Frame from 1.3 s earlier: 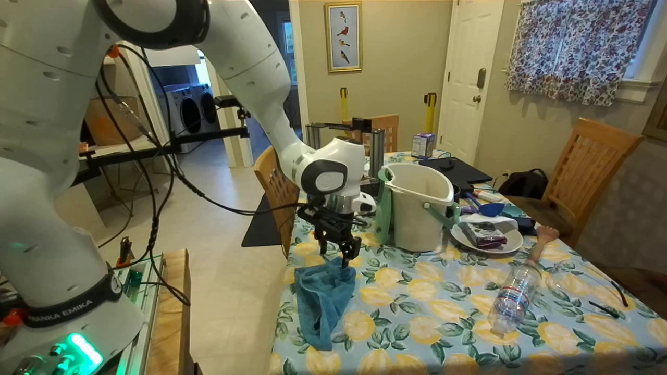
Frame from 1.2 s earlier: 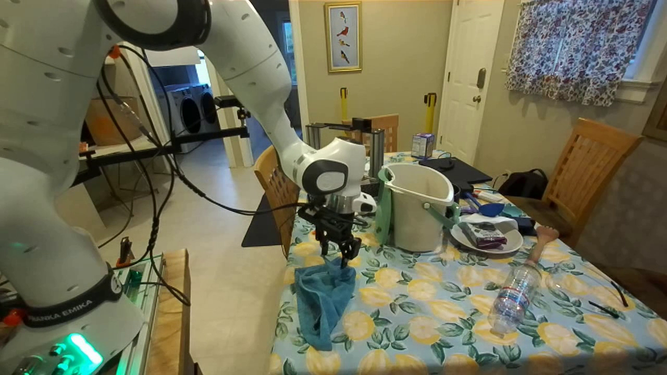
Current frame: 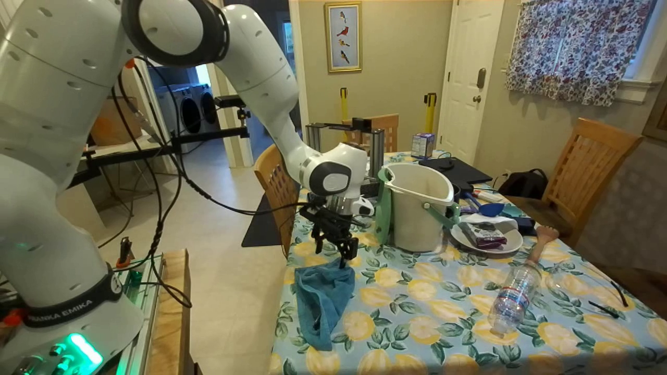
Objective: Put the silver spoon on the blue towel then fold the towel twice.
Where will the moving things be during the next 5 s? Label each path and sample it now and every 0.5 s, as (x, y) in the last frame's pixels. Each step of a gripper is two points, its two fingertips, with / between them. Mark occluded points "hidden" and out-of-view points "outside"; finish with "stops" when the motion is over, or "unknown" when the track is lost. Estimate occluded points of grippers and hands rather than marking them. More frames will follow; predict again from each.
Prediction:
blue towel: (323, 299) (323, 299) (323, 299) (323, 299) (325, 297) (333, 291) (344, 279) (344, 276) (337, 281) (334, 293) (332, 300)
gripper: (342, 267)/(320, 254) (340, 272)/(320, 260) (337, 276)/(323, 269) (335, 277)/(331, 276) (340, 273)/(339, 273) (360, 262)/(359, 261) (371, 247)/(370, 247) (362, 242)/(360, 242) (342, 248)/(341, 247) (338, 262)/(337, 261) (334, 270)/(332, 269)

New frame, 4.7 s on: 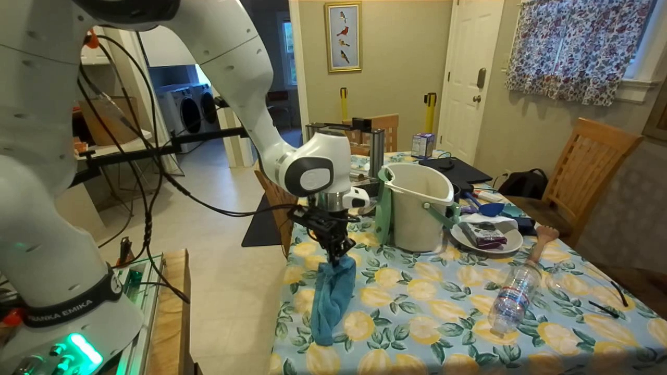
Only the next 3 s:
gripper: (336, 265)/(334, 264) (334, 273)/(333, 272) (332, 276)/(331, 275) (329, 276)/(325, 273) (335, 275)/(319, 265) (338, 263)/(316, 248) (351, 253)/(331, 240)

